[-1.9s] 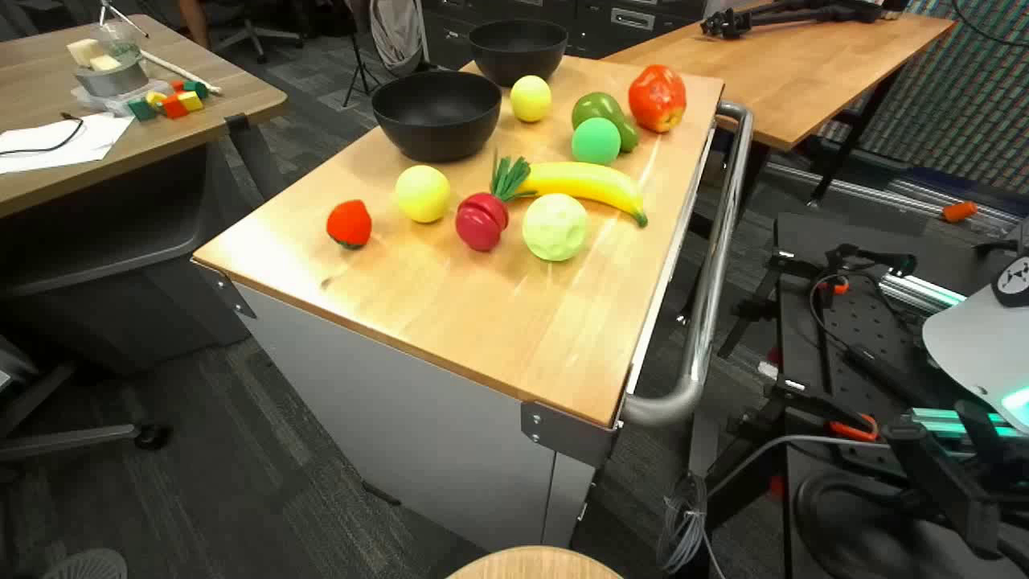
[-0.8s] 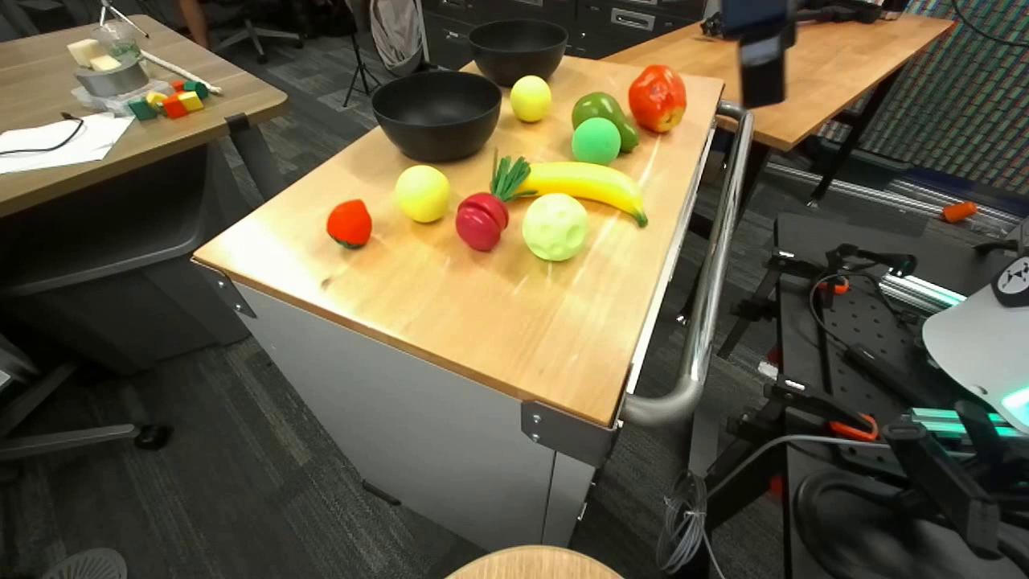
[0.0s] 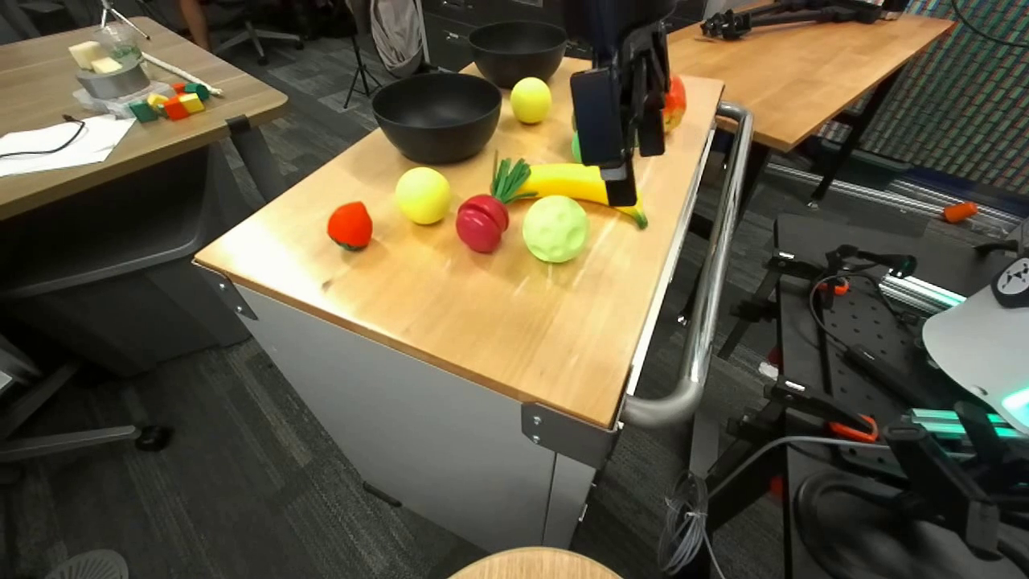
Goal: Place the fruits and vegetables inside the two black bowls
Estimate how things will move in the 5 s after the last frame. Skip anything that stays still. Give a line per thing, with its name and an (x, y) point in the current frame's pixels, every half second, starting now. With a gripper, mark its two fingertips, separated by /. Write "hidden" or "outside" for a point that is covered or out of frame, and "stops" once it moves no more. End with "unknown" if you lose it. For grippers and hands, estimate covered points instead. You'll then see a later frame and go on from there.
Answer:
light green toy cabbage: (556, 227) (556, 227) (556, 227) (556, 223) (555, 219) (548, 221) (542, 224) (560, 236) (564, 232) (515, 110) (466, 35)
gripper: (653, 154)/(628, 201) (606, 116)/(570, 165) (599, 130)/(562, 180) (588, 173)/(552, 223) (568, 205)/(549, 234) (564, 205)/(547, 228) (564, 167)/(523, 209) (571, 198)/(533, 241) (568, 234)/(547, 258) (524, 175)/(517, 181) (457, 1)/(453, 4)

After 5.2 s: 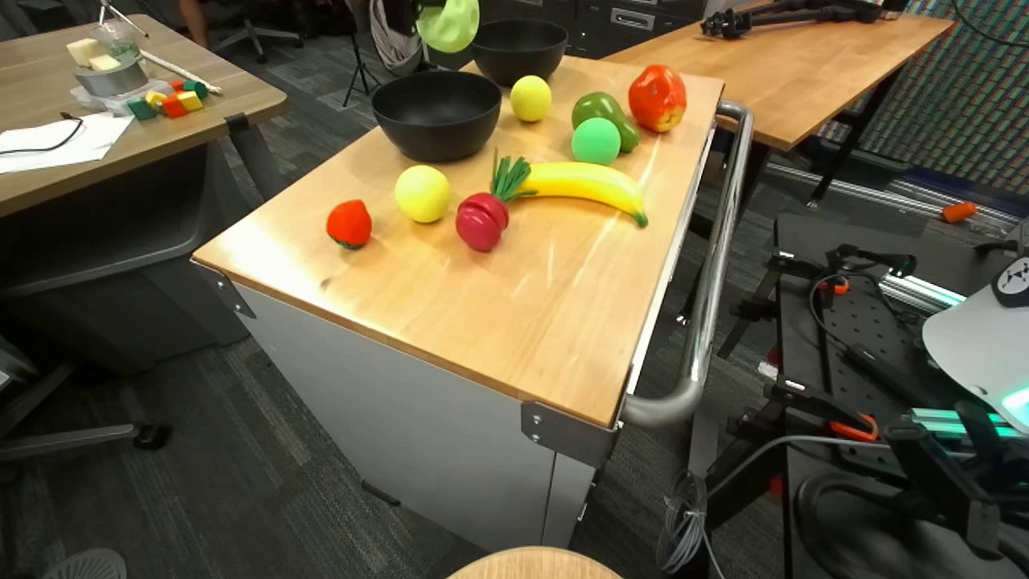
light green toy cabbage: (447, 14) (432, 78) (462, 110) (455, 119) (441, 124) (431, 126) stops
gripper: (451, 36)/(447, 39) (440, 96)/(436, 99) (443, 71)/(409, 95) (434, 16)/(375, 50) outside/(431, 24) outside outside/(334, 20) (366, 123)/(335, 159) (379, 177)/(360, 227) (386, 199)/(370, 256) (378, 187)/(359, 241)

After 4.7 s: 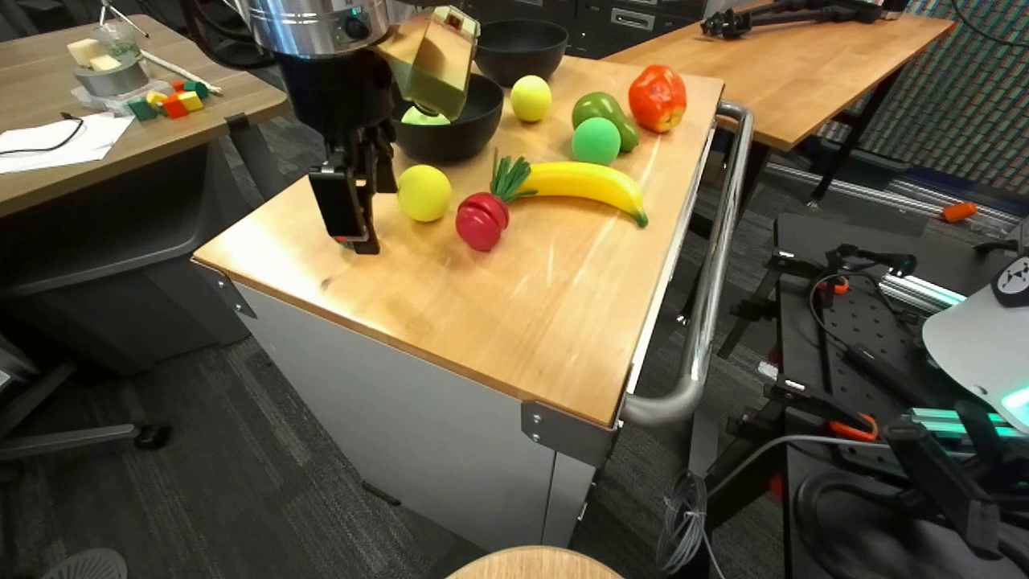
red toy strawberry: (349, 224) (349, 223) (355, 214) (378, 209) (378, 212) (378, 208) (375, 199) (373, 190) (373, 137) (395, 36) (441, 80)
gripper: (386, 193)/(371, 251) (369, 185)/(346, 239) (353, 206)/(335, 239) (346, 205)/(341, 214) (356, 157)/(331, 193) (370, 168)/(337, 214) (386, 189)/(357, 237) (395, 212)/(380, 241) (376, 149)/(361, 174) (414, 43)/(399, 65) (453, 80)/(436, 106)

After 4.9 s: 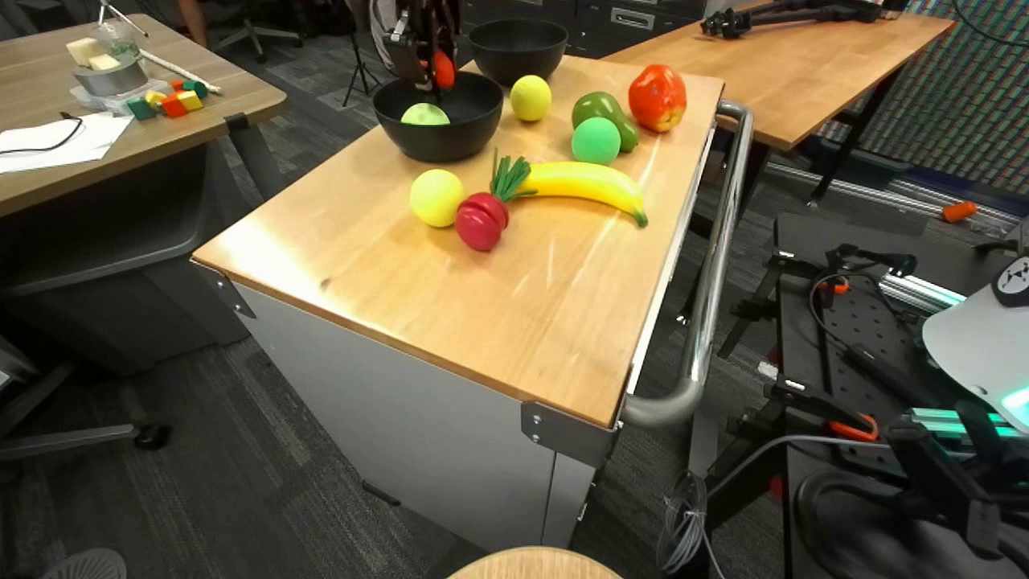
red toy strawberry: (436, 71) (457, 106) (466, 124) (465, 125) (465, 125) (465, 125) hidden (465, 125) stops
yellow toy lemon: (437, 198) (437, 198) (437, 198) (437, 198) (437, 198) (440, 194) (442, 174) (423, 112) (420, 28) (452, 64) (463, 91)
gripper: (449, 80)/(434, 102) (440, 41)/(408, 81) (410, 13)/(362, 40) (422, 112)/(377, 154) (441, 159)/(405, 213) (449, 163)/(416, 217) (454, 178)/(433, 213) (415, 101)/(395, 130) (420, 22)/(401, 50) (449, 57)/(428, 87) (487, 47)/(436, 70)

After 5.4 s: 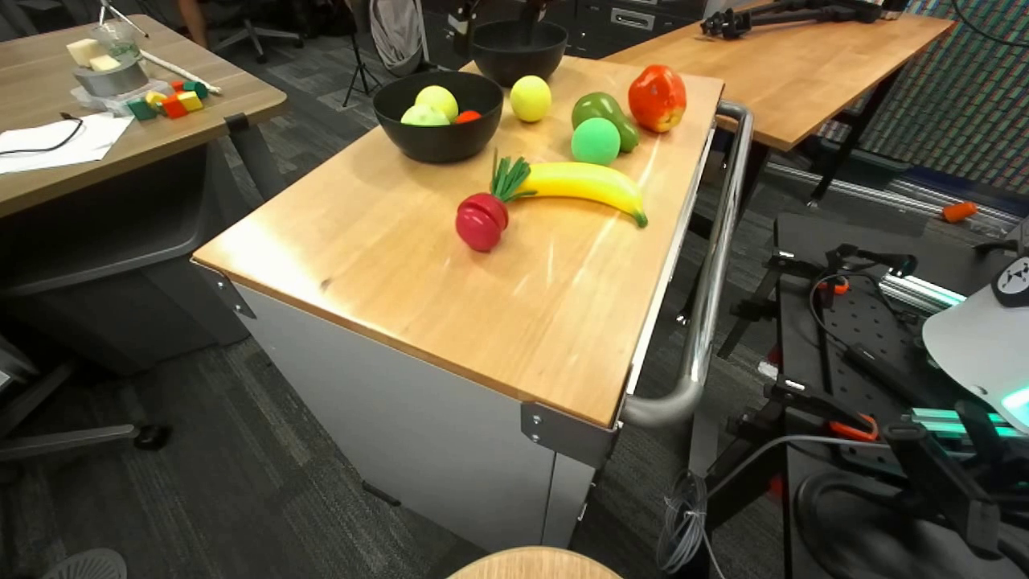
dark green toy avocado: (605, 122) (605, 122) (605, 122) (605, 122) (605, 122) (608, 122) (611, 122) (609, 110) (592, 77) hidden hidden
green ball: (597, 142) (597, 142) (597, 142) (597, 142) (597, 142) (598, 142) (613, 148) (625, 146) stops
red toy bell pepper: (658, 98) (658, 98) (658, 98) (658, 98) (658, 98) (658, 98) (659, 98) (673, 98) stops
gripper: (519, 44)/(464, 57) (485, 58)/(435, 72) (430, 62)/(381, 78) (517, 81)/(487, 110) (559, 91)/(533, 114) (584, 98)/(561, 125) (616, 116)/(593, 142) (615, 125)/(598, 144) (570, 10)/(551, 31) outside outside

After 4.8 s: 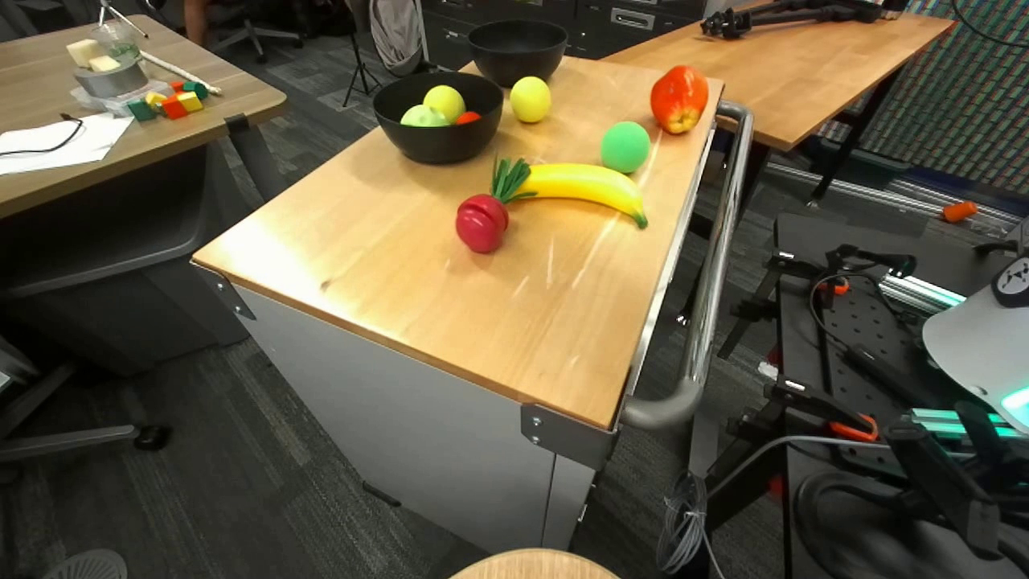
gripper: outside (512, 1)/(485, 14) (513, 33)/(481, 51) outside outside/(587, 5) (655, 5)/(615, 33) (673, 58)/(628, 75) (678, 100)/(629, 109) (694, 113)/(645, 125) (722, 104)/(672, 121) (711, 113)/(669, 127)

